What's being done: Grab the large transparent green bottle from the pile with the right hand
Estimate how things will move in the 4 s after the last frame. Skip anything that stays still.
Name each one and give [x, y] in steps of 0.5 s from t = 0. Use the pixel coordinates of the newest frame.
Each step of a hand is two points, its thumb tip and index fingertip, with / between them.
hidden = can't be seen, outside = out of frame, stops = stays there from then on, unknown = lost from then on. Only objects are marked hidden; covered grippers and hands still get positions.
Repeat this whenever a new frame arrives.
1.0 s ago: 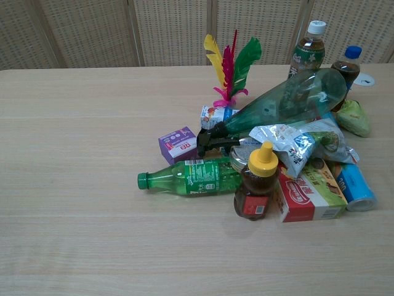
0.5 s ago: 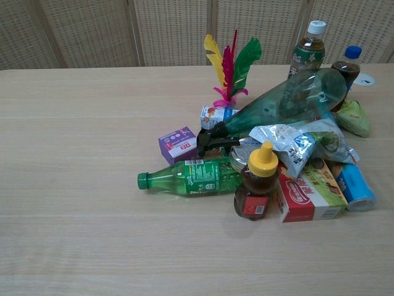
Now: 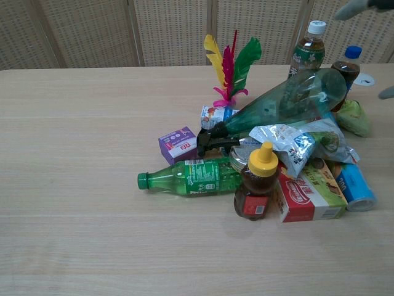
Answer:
large transparent green spray bottle: [282, 107] [282, 107] [282, 107] [282, 107] [289, 109] [318, 114] [339, 107] [345, 66] [345, 27]
light blue snack bag: [306, 144] [306, 144] [306, 144] [306, 144] [314, 146] [340, 154] [345, 159] stops
round metal tin: [248, 155] [248, 155] [248, 155] [248, 155] [249, 154] [253, 149] stops
right robot hand: [379, 96]/[336, 17] [304, 128]/[257, 64] [274, 137]/[230, 82] [260, 136]/[218, 86] [257, 139]/[224, 98] [283, 131]/[266, 107] [294, 122]/[282, 91] [297, 82]/[289, 46] [297, 47]/[288, 12]

